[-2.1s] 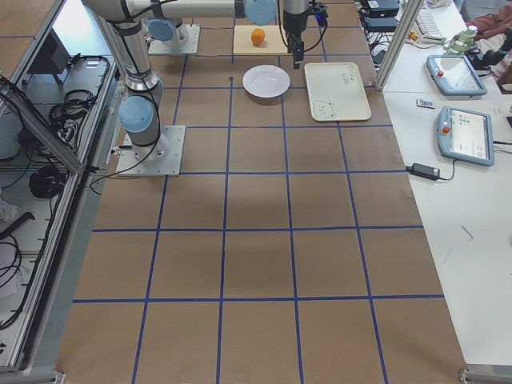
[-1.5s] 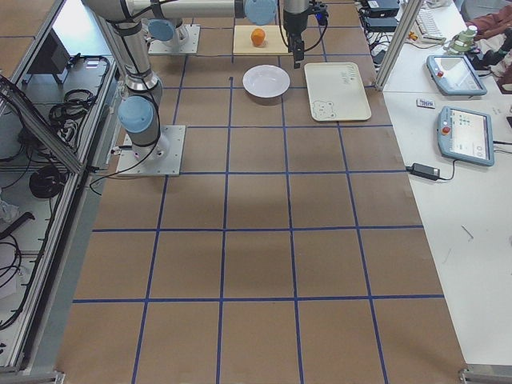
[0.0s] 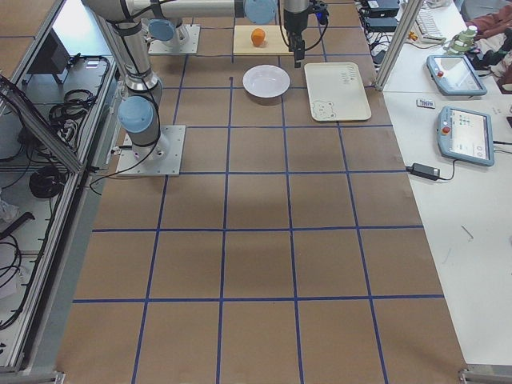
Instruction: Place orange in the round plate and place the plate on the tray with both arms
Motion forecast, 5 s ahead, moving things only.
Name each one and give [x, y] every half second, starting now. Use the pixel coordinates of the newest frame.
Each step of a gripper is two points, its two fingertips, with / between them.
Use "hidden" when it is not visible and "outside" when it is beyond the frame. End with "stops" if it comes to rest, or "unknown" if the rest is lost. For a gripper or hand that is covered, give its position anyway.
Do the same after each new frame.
orange: [258, 37] [258, 37] [258, 37] [258, 37] [258, 37] [258, 37] [259, 37] [262, 37] [265, 49] [269, 67] [271, 75]
robot's left gripper: outside outside outside outside outside/[270, 8] [260, 18]/[258, 28] [261, 28]/[258, 38] [264, 31]/[262, 39] [269, 38]/[269, 45] [271, 60]/[273, 67] [271, 68]/[274, 77]

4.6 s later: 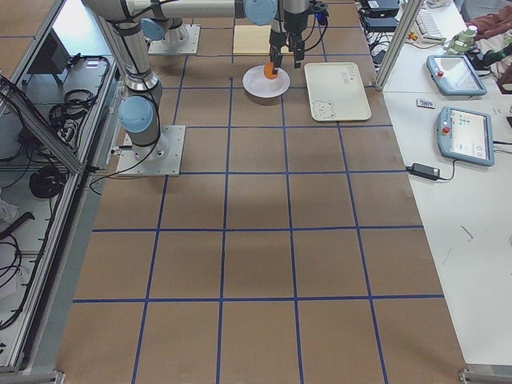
robot's left gripper: [271, 65]/[274, 72] [273, 64]/[276, 74] [286, 24]/[288, 34] outside outside stops
robot's right gripper: [292, 52]/[297, 68] [292, 52]/[297, 67] [292, 52]/[297, 67] [292, 52]/[297, 68] [289, 59]/[292, 76] [281, 69]/[281, 88] [273, 75]/[272, 94] [273, 82]/[271, 101] [268, 82]/[266, 101] stops

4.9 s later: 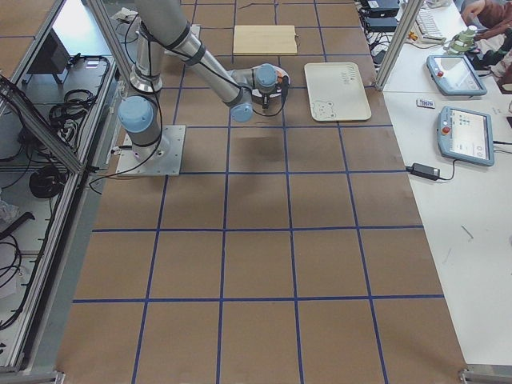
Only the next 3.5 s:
orange: [274, 79] [283, 75] [291, 71] hidden hidden hidden hidden [338, 83]
white round plate: [266, 81] [275, 77] [283, 74] [296, 76] [311, 80] [326, 84] stops
robot's right gripper: [267, 84]/[266, 101] [269, 92]/[268, 94] [281, 87]/[281, 89] [314, 83]/[314, 85] [327, 94]/[327, 95] [328, 98]/[328, 100] [339, 94]/[338, 109] [335, 80]/[339, 96]

